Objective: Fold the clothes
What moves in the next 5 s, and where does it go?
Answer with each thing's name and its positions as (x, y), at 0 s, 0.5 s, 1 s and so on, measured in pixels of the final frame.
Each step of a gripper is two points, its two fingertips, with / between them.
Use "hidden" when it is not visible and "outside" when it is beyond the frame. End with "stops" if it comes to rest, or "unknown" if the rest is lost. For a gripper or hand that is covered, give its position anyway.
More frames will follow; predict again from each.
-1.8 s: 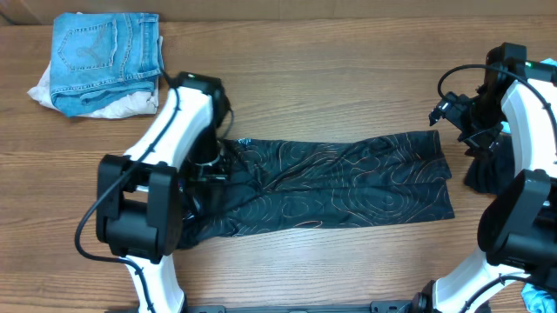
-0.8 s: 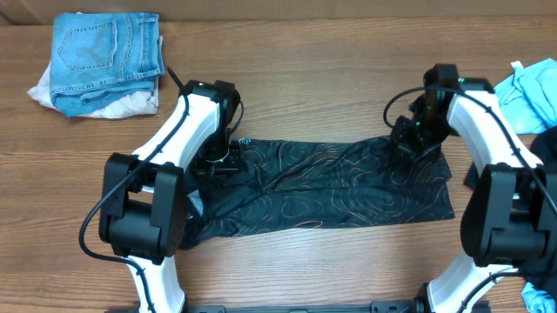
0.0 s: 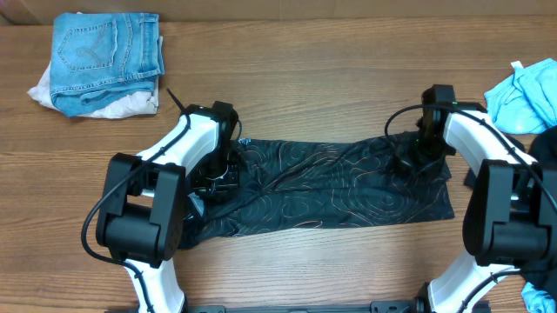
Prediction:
black patterned shirt: (312, 186) (296, 189) (296, 189) (296, 189) (296, 189) (296, 189) (296, 189) (294, 189) stops
robot's left gripper: (219, 200)/(220, 200) (202, 204)/(202, 204) (198, 205)/(201, 205) (198, 206)/(201, 205) (198, 206)/(201, 205) (198, 206)/(201, 205) (197, 206)/(201, 205) (188, 211)/(191, 210) (181, 215)/(181, 215) (171, 191)/(187, 186) (175, 187)/(186, 184)
robot's right gripper: (399, 169)/(403, 172) (432, 190)/(434, 191) (422, 161)/(442, 176) (412, 151)/(431, 164) (411, 152)/(429, 164) (419, 156)/(426, 161) (426, 174)/(427, 174) (454, 184)/(454, 184) (448, 182)/(460, 191) (411, 157)/(433, 173) (392, 158)/(403, 164)

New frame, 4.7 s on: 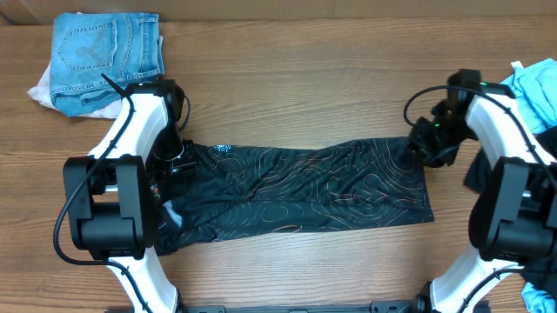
black patterned shirt: (291, 190) (291, 190) (291, 190) (287, 189) (282, 185) stops
robot's left gripper: (172, 186)/(186, 182) (175, 192)/(184, 190) (179, 194)/(183, 193) (172, 196)/(180, 193) (170, 184)/(181, 179) (163, 160)/(178, 153) (144, 148)/(185, 132) (124, 152)/(168, 132) (138, 166)/(187, 146) (155, 187)/(200, 169) (156, 186)/(200, 168)
robot's right gripper: (402, 155)/(414, 163) (393, 152)/(403, 158) (397, 161)/(398, 162) (408, 153)/(409, 153) (421, 148)/(421, 148) (436, 132)/(440, 135) (444, 114)/(480, 142) (488, 135)/(522, 170) (472, 153)/(505, 187) (444, 154)/(476, 183) (427, 166)/(456, 190)

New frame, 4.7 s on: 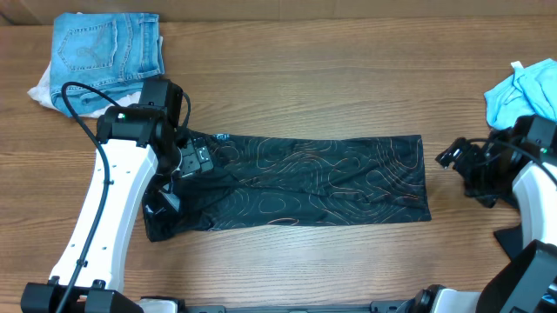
black patterned shirt: (279, 182) (279, 182) (279, 182) (279, 182) (278, 183) (286, 183) (302, 182) (301, 181) (291, 181) stops
robot's right gripper: (435, 160)/(465, 187) (423, 167)/(453, 188) (410, 172)/(438, 186) (401, 179)/(422, 194) (391, 186)/(405, 196) (408, 195)/(408, 195) (443, 187)/(443, 187) (420, 181)/(420, 181) (383, 184)/(384, 184) (347, 188)/(365, 189) (382, 166)/(411, 175)

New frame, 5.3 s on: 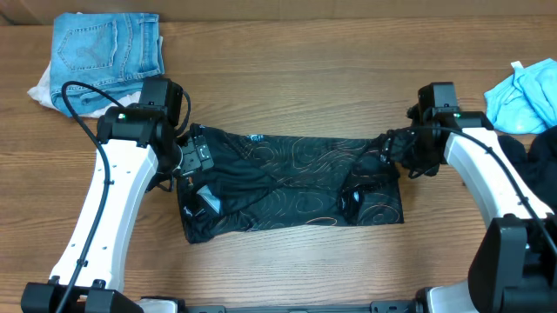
robot's right gripper: (380, 158)/(408, 165) (377, 171)/(399, 176) (386, 174)/(390, 175) (388, 168)/(390, 169) (362, 166)/(362, 166) (333, 147)/(349, 151) (350, 159)/(363, 163) (348, 174)/(348, 174) (339, 190)/(342, 191) (345, 203)/(346, 204) (352, 200)/(364, 202)

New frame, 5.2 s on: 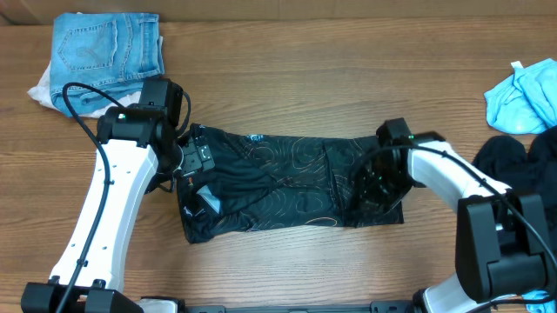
black patterned shirt: (286, 182) (286, 182) (286, 182) (286, 182) (287, 182) (289, 182) (291, 183) (318, 177) (319, 176) (307, 177) (297, 177)
robot's right gripper: (353, 210)/(357, 211) (358, 228)/(359, 229) (361, 182)/(392, 194) (389, 155)/(423, 170) (379, 167)/(404, 175) (371, 171)/(387, 179) (380, 183)/(381, 184) (417, 166)/(418, 166) (400, 168)/(401, 168) (368, 163)/(369, 163) (327, 176)/(351, 176)

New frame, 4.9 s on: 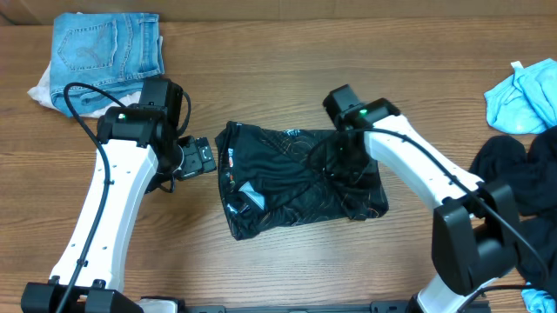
robot's right gripper: (330, 174)/(354, 174) (339, 156)/(369, 160) (342, 148)/(369, 155) (337, 138)/(338, 138) (323, 149)/(354, 156) (347, 124)/(347, 124) (321, 153)/(321, 153) (332, 153)/(336, 154) (358, 148)/(382, 152) (350, 173)/(374, 179) (344, 189)/(360, 194)

